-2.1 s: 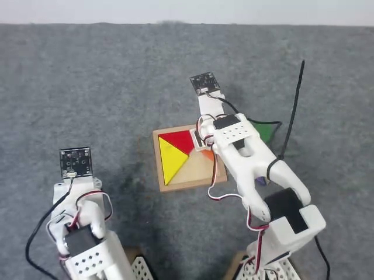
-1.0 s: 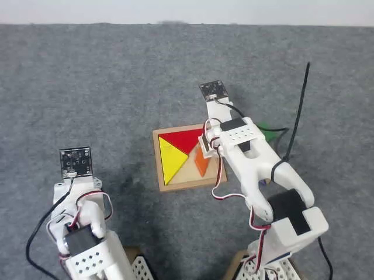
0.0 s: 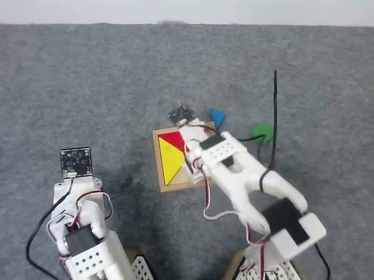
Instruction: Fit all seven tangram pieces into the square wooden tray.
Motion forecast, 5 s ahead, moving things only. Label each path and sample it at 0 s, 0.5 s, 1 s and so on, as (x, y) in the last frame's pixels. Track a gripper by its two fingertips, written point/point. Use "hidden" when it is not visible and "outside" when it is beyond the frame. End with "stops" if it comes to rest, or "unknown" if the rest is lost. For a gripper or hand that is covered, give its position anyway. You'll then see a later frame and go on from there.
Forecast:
orange parallelogram: (202, 160) (207, 151) (209, 149) (205, 148) (197, 151) (197, 152) (196, 153) (196, 156) (197, 160) (198, 163) (193, 168)
right gripper: (200, 174)/(209, 168) (206, 161)/(214, 156) (213, 155)/(222, 151) (213, 155)/(221, 151) (206, 158)/(214, 154) (204, 157)/(212, 153) (200, 158)/(208, 154) (198, 159)/(205, 155) (202, 162)/(209, 158) (204, 161)/(212, 157) (198, 169)/(206, 165)

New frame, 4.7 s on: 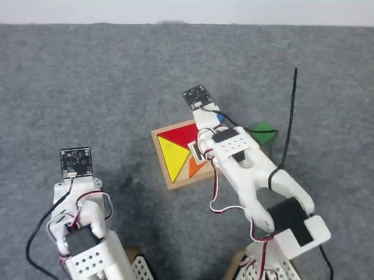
orange parallelogram: (198, 163) (189, 171) stops
purple triangle: hidden (253, 170) hidden (253, 170) (253, 170) (249, 167) (243, 166) stops
right gripper: (204, 159)/(212, 155) (194, 176)/(202, 171) (200, 166)/(207, 162) (250, 173)/(262, 170) (259, 178)/(275, 173) (261, 178)/(276, 171) (264, 176)/(274, 170) (262, 167)/(272, 162) (222, 148)/(231, 141) (198, 159)/(200, 149) (196, 162)/(194, 150)

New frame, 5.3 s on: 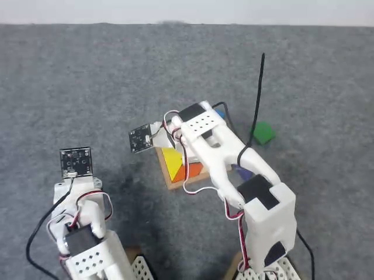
right gripper: (196, 162)/(193, 149) (195, 145)/(193, 129) (236, 131)/(250, 119) (253, 143)/(271, 128) (255, 142)/(271, 129) (258, 141)/(272, 129) (227, 139)/(240, 127) (203, 147)/(212, 132) (200, 150)/(207, 134) (201, 151)/(207, 135) (207, 149)/(214, 135)

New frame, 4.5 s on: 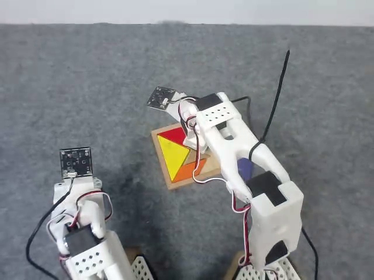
purple triangle: (243, 166) (243, 166) (243, 166) (243, 166) (243, 166) (243, 166) (243, 166) (243, 166) hidden hidden (238, 159)
right gripper: (201, 151)/(207, 135) (207, 149)/(214, 135) (213, 146)/(221, 134) (215, 145)/(224, 135) (204, 148)/(210, 141) (203, 151)/(208, 145) (223, 147)/(231, 142) (237, 172)/(252, 166) (237, 176)/(254, 166) (237, 174)/(253, 161) (237, 170)/(247, 159)

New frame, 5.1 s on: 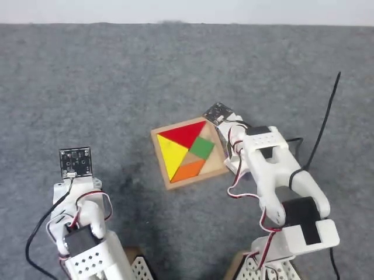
purple triangle: (238, 159) (244, 154) (239, 154) (235, 154) (235, 156) (240, 159) (244, 167) (244, 171) (245, 176) (243, 182) (243, 183)
right gripper: (237, 169)/(246, 159) (241, 163)/(250, 155) (233, 158)/(242, 152) (226, 154)/(233, 148) (223, 151)/(231, 146) (229, 151)/(236, 147) (234, 155)/(241, 152) (237, 165)/(244, 163) (239, 167)/(247, 166) (239, 166)/(247, 165) (235, 185)/(248, 183)

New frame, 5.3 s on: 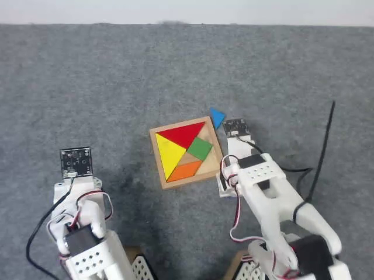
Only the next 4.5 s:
purple triangle: hidden (238, 187) (240, 187) (225, 178) (212, 170) (209, 165) hidden hidden hidden (209, 162)
right gripper: (228, 190)/(247, 187) (230, 186)/(246, 184) (232, 184)/(247, 184) (218, 175)/(233, 176) (206, 166)/(221, 167) (208, 166)/(221, 165) (210, 173)/(220, 170) (210, 165)/(219, 161) (210, 147)/(222, 143) (211, 130)/(225, 125)

